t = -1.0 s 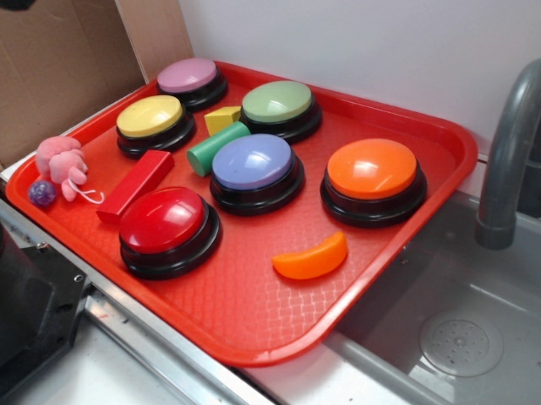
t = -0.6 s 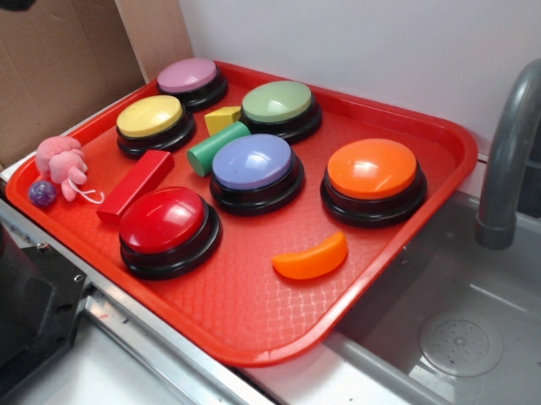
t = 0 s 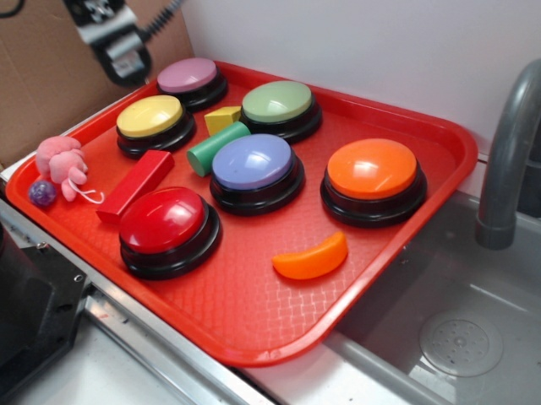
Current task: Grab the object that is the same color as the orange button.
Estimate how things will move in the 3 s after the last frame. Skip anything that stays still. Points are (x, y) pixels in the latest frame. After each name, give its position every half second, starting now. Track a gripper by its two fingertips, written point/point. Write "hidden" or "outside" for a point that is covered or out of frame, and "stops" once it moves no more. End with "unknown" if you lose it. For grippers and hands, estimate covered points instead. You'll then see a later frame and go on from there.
orange toy fruit slice: (311, 258) (311, 258) (311, 258) (311, 258) (311, 258) (317, 262) (304, 240)
robot's right gripper: (119, 33)/(144, 68) (219, 118)/(239, 167) (274, 181)/(293, 236) (314, 224)/(328, 283) (327, 248)/(335, 299) (334, 259)/(339, 293) (320, 249)/(328, 280)

